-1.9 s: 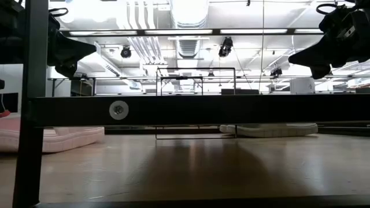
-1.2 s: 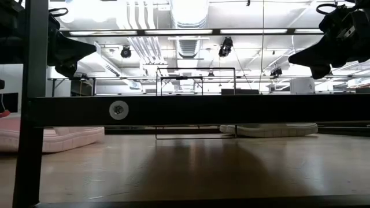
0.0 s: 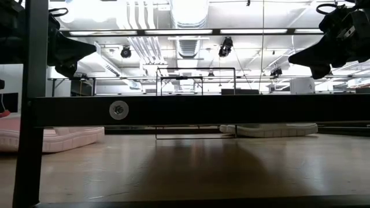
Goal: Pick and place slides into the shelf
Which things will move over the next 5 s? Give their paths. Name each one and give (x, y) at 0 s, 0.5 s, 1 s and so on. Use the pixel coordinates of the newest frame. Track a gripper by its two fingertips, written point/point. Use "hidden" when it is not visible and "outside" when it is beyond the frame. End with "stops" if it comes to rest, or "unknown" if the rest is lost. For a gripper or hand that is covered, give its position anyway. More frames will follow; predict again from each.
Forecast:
robot's left gripper: (95, 54)/(95, 54) (95, 54)/(95, 54) (95, 54)/(95, 54) (95, 54)/(95, 54) (95, 53)/(95, 53) (95, 54)/(95, 54) (95, 50)/(95, 50) (98, 46)/(98, 46) (109, 34)/(109, 34) (125, 9)/(125, 9) outside
robot's right gripper: (286, 64)/(286, 64) (286, 64)/(286, 64) (286, 63)/(286, 63) (285, 61)/(285, 61) (285, 61)/(285, 61) (284, 61)/(284, 61) (284, 62)/(284, 62) (282, 39)/(282, 39) (282, 33)/(282, 33) (274, 18)/(274, 18) outside

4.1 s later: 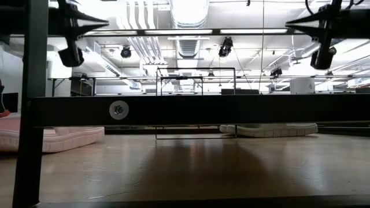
robot's left gripper: (112, 29)/(112, 29) (130, 7)/(130, 7) outside outside outside outside stops
robot's right gripper: (281, 28)/(281, 28) (271, 12)/(271, 12) outside outside outside outside outside outside outside outside outside

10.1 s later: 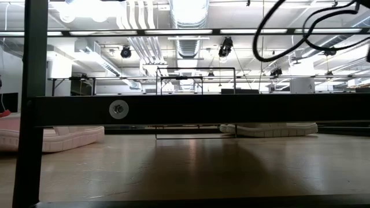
pink slide sandal: hidden hidden hidden (347, 77) (290, 67) (255, 59) (251, 52) (251, 42) (262, 43) (239, 28) (228, 14)
robot's right gripper: outside outside outside (358, 51)/(358, 51) (271, 40)/(271, 40) (247, 40)/(247, 40) (246, 35)/(246, 35) (243, 21)/(243, 21) (252, 19)/(252, 19) (220, 6)/(220, 6) outside

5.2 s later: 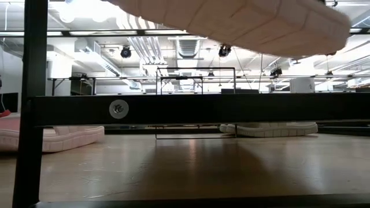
pink slide sandal: (227, 9) (235, 7) (241, 10) (238, 19) (237, 31) (216, 34) (213, 35) (217, 36) (220, 38) (223, 40) (227, 42)
black metal shoe rack: (199, 107) (199, 107) (199, 107) (199, 107) (199, 107) (187, 106) (186, 106) (188, 107) (190, 107) (195, 108) (201, 109)
robot's right gripper: outside outside outside outside (213, 5)/(213, 5) (192, 5)/(192, 5) (194, 12)/(195, 12) (192, 26)/(192, 26) (192, 29)/(192, 29) (192, 32)/(197, 40) (194, 30)/(200, 39)

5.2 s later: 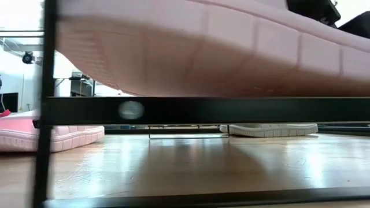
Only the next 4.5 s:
pink slide sandal: (228, 43) (230, 47) (231, 52) (230, 56) (229, 60) stops
black metal shoe rack: (203, 109) (209, 110) (215, 111) stops
robot's left gripper: outside outside outside outside outside outside outside (90, 24)/(90, 24) (59, 45)/(59, 44) (59, 58)/(55, 48)
robot's right gripper: (200, 33)/(205, 41) (208, 37)/(215, 47) (196, 31)/(216, 60) (224, 32)/(245, 58) (236, 33)/(255, 55) (220, 29)/(234, 49) (242, 16)/(251, 33) (245, 11)/(252, 28) (243, 11)/(251, 28) (241, 12)/(249, 28)

